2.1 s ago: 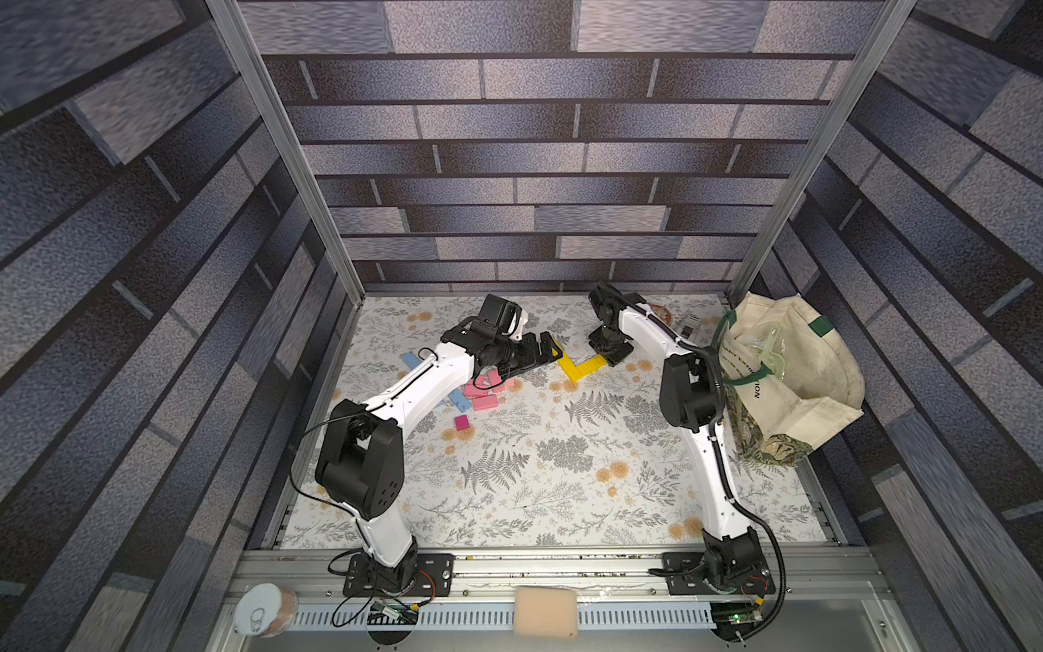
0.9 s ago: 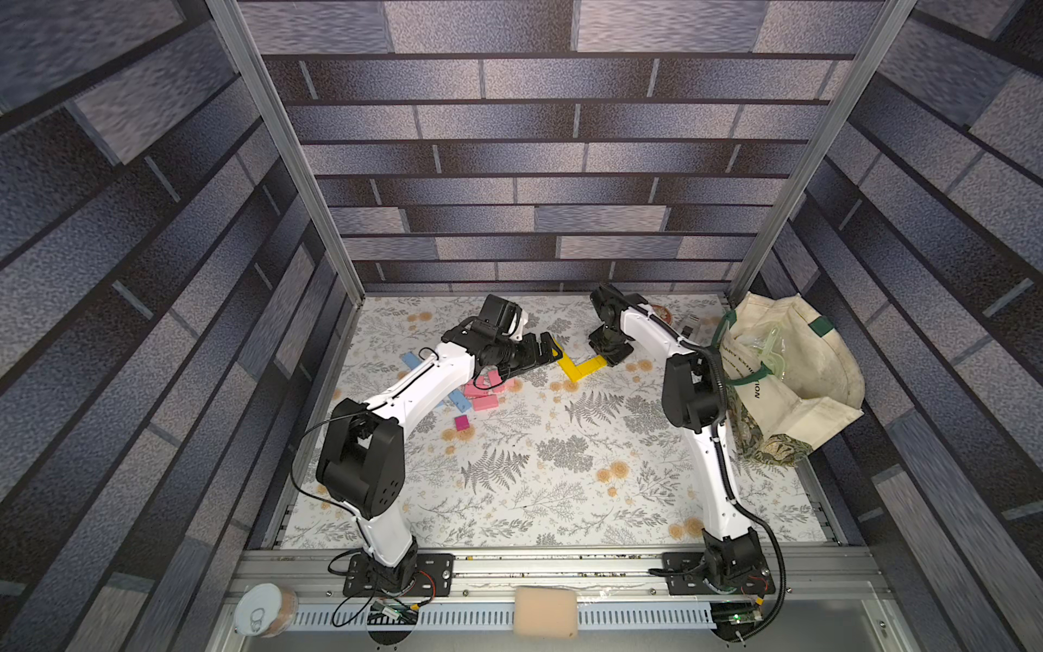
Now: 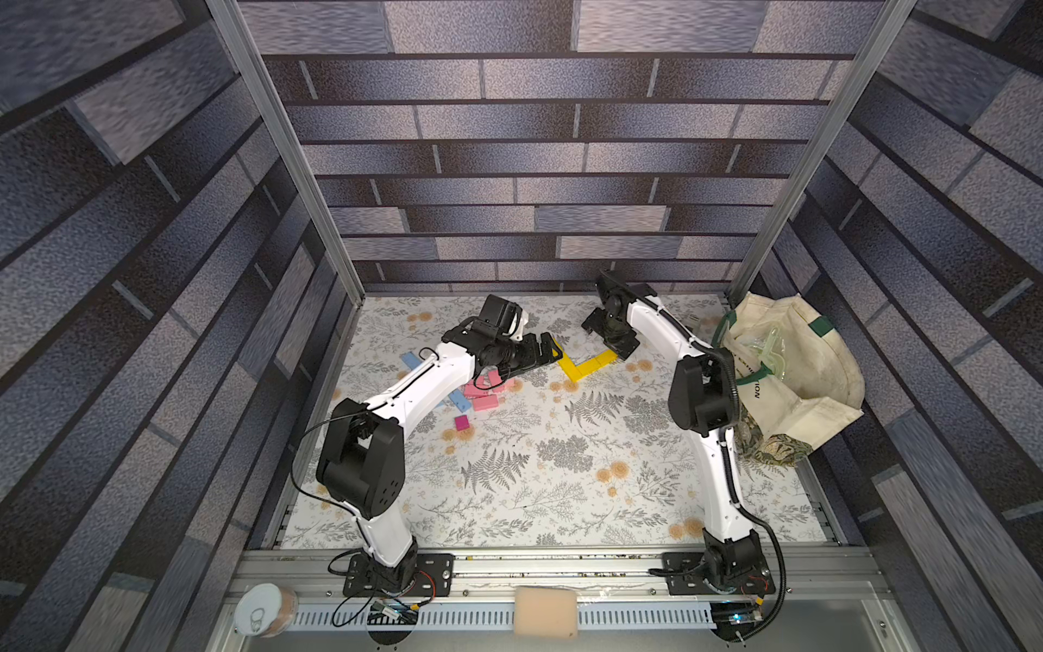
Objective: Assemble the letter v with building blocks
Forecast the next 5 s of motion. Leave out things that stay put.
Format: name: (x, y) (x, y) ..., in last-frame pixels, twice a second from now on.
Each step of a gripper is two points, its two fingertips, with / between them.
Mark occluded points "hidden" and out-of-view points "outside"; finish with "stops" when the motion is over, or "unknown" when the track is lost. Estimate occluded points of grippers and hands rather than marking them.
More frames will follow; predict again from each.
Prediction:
robot's left gripper: (530, 367)/(562, 356) (528, 367)/(561, 356) (528, 368)/(561, 357) (528, 368)/(561, 357) (530, 369)/(563, 358) (530, 369)/(563, 359) (530, 370)/(563, 359) (531, 370)/(564, 360) (531, 370)/(564, 360) (526, 368)/(560, 359) (461, 373)/(498, 362)
robot's right gripper: (593, 332)/(619, 354) (599, 322)/(628, 340) (592, 326)/(620, 343) (591, 332)/(618, 349) (592, 334)/(618, 352) (591, 333)/(616, 352) (590, 333)/(615, 352) (590, 332)/(615, 352) (590, 332)/(615, 352) (594, 322)/(621, 341) (611, 303)/(643, 317)

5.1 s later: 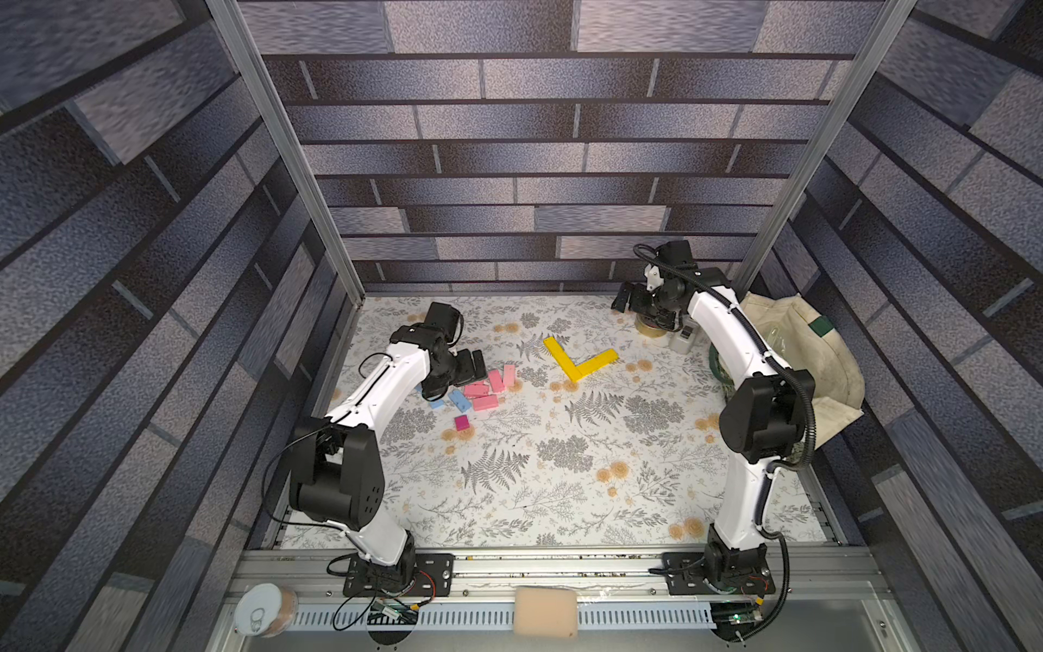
pink rectangular block: (486, 403) (486, 403) (486, 403) (486, 403) (494, 411) (508, 419) (533, 406) (540, 401) (539, 401) (539, 399) (549, 399)
robot's left gripper: (447, 389)/(484, 376) (436, 413)/(476, 404) (464, 402)/(498, 402) (471, 403)/(501, 407) (483, 400)/(506, 401) (496, 421)/(519, 414) (525, 401)/(548, 380) (445, 361)/(467, 329) (450, 404)/(469, 372) stops
robot's right gripper: (613, 307)/(646, 320) (579, 368)/(615, 368) (593, 377)/(630, 377) (595, 382)/(632, 381) (595, 382)/(632, 381) (595, 381)/(632, 381) (598, 381)/(636, 382) (551, 389)/(587, 396) (525, 399)/(551, 410) (528, 399)/(548, 407) (545, 401)/(554, 400)

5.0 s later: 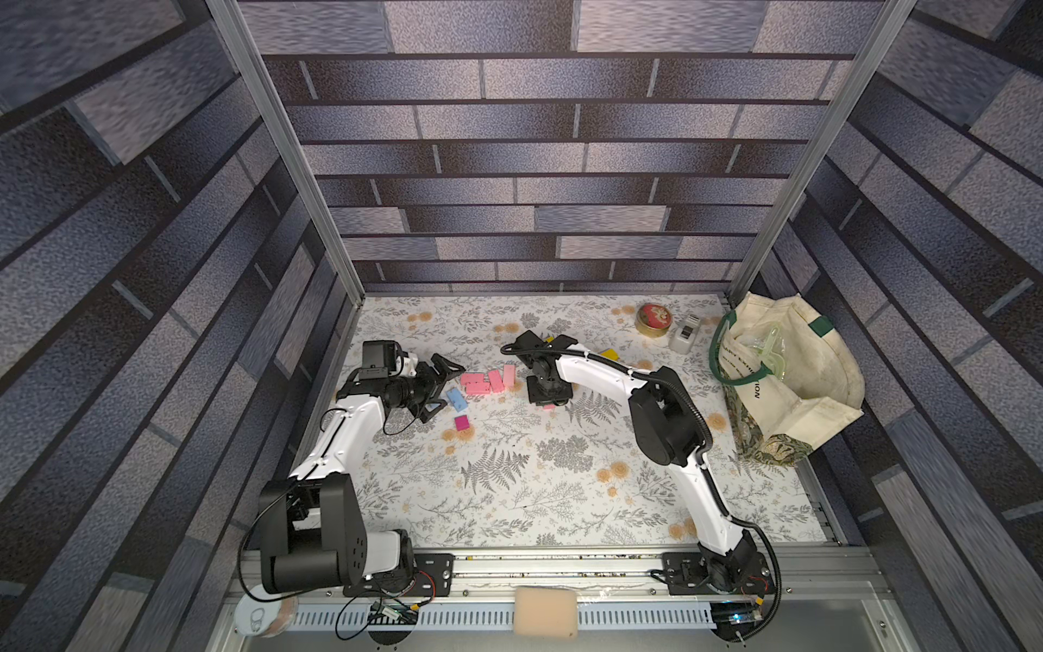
robot's left gripper: (447, 401)/(465, 370) (451, 402)/(470, 371) (447, 404)/(467, 372) (443, 396)/(464, 365) (444, 388)/(469, 359) (467, 370)/(501, 364) (480, 366)/(505, 364) (481, 379)/(500, 375) (490, 376)/(506, 372) (489, 375)/(504, 371) (482, 387)/(498, 385)
robot's right gripper: (545, 401)/(554, 400) (555, 402)/(562, 395) (549, 405)/(560, 396) (545, 408)/(560, 400) (550, 391)/(573, 380) (581, 362)/(617, 352) (592, 373)/(629, 365) (588, 375)/(624, 369) stops

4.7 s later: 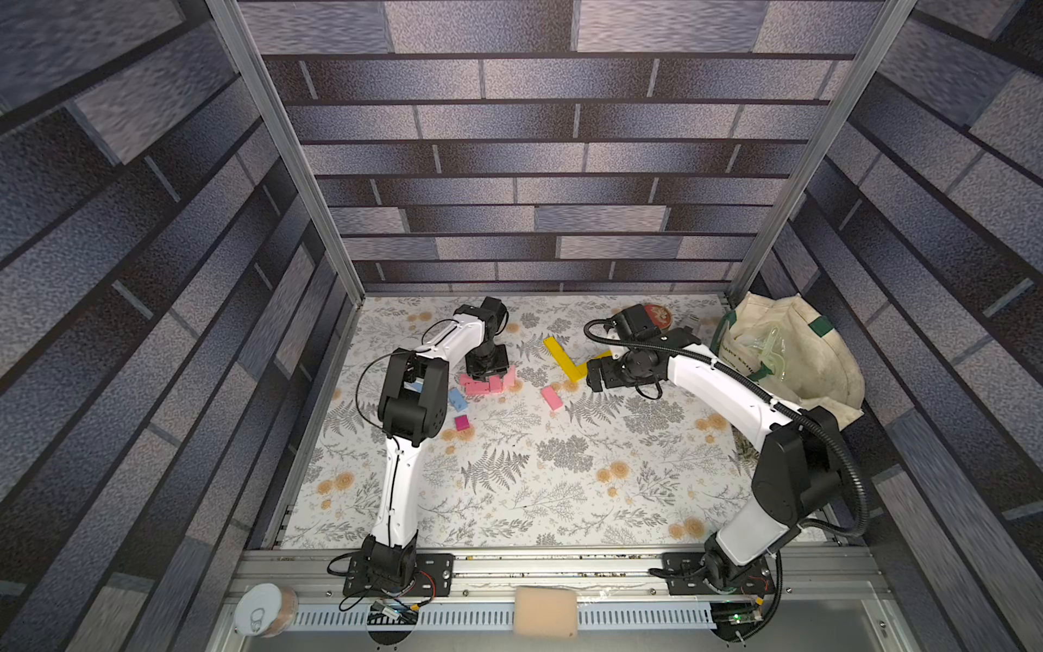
pink rectangular block: (495, 381) (497, 389) (532, 399) (567, 428) (567, 427) hidden hidden hidden hidden hidden hidden
robot's left gripper: (485, 380)/(500, 376) (485, 388)/(496, 386) (533, 401)/(543, 395) (554, 434)/(574, 419) (484, 354)/(509, 325) (471, 380)/(491, 351) (459, 377)/(477, 348) stops
robot's right gripper: (588, 382)/(624, 377) (587, 382)/(623, 378) (602, 375)/(640, 371) (616, 389)/(655, 386) (581, 419)/(612, 408) (563, 436)/(585, 422) (564, 429)/(574, 423) (558, 422)/(567, 417) stops

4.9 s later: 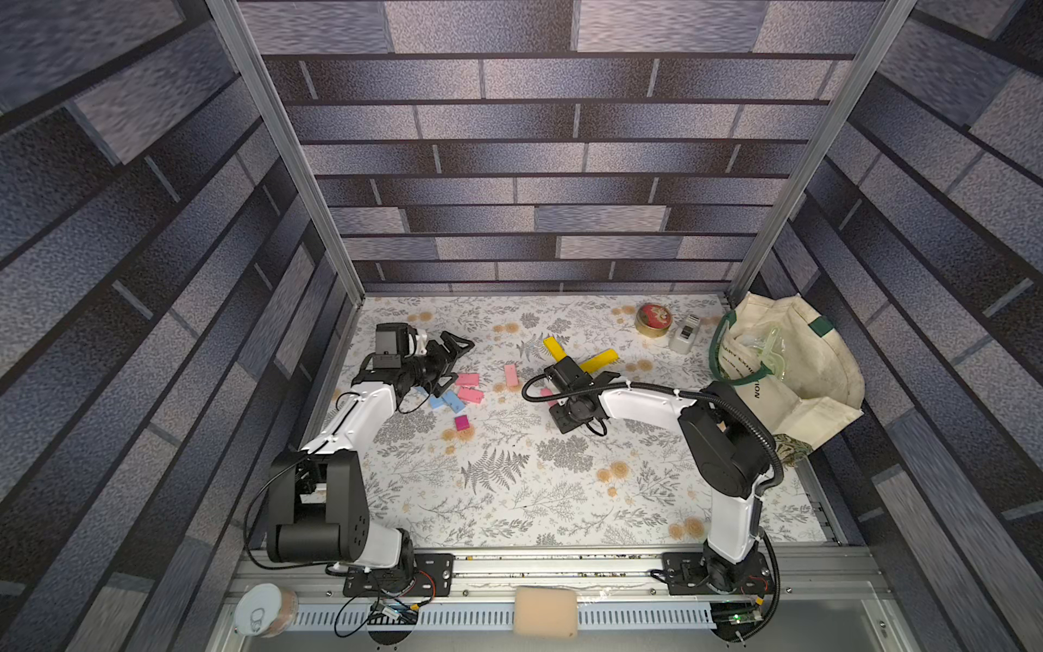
magenta cube: (461, 422) (461, 422) (461, 422) (461, 422) (461, 422) (465, 423) (508, 431) (542, 439) (544, 440) (544, 440) hidden
robot's left gripper: (457, 374)/(472, 344) (457, 374)/(472, 344) (457, 376)/(472, 346) (440, 408)/(475, 388) (439, 427)/(473, 418) (456, 424)/(474, 420) (502, 430)/(514, 430) (533, 436)/(558, 438) (461, 373)/(495, 356) (447, 397)/(469, 371) (449, 396)/(470, 369)
robot's right gripper: (559, 421)/(569, 415) (559, 421)/(571, 414) (557, 425)/(577, 413) (549, 373)/(586, 358) (580, 370)/(618, 363) (586, 373)/(624, 367) (615, 367)/(655, 368) (633, 380)/(674, 385) (602, 399)/(641, 395) (575, 432)/(603, 426) (548, 441)/(570, 435)

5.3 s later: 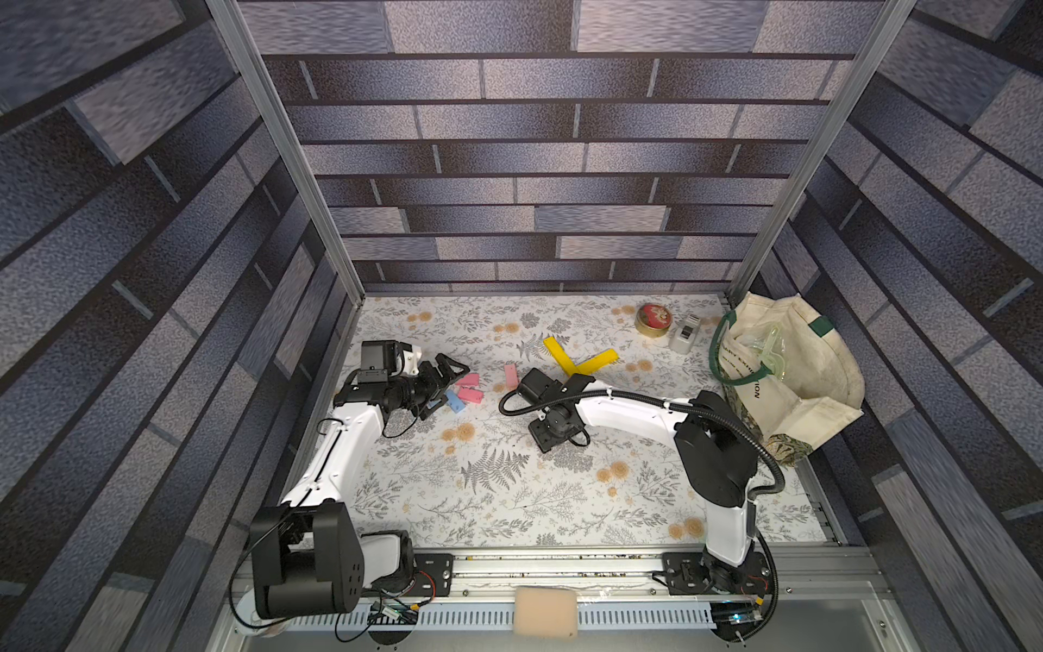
robot's left gripper: (447, 397)/(467, 369) (442, 396)/(462, 368) (441, 397)/(461, 369) (441, 398)/(461, 369) (441, 398)/(461, 369) (442, 398)/(461, 369) (445, 399)/(465, 370) (446, 399)/(466, 371) (446, 399)/(466, 371) (461, 403)/(480, 374) (475, 409)/(494, 382)
robot's right gripper: (541, 443)/(560, 431) (534, 446)/(550, 433) (532, 444)/(545, 431) (535, 451)/(549, 438) (543, 449)/(552, 442) (549, 439)/(558, 431) (588, 453)/(597, 446) (582, 454)/(591, 448) (578, 453)/(590, 445) (578, 452)/(587, 446) (574, 445)/(583, 440)

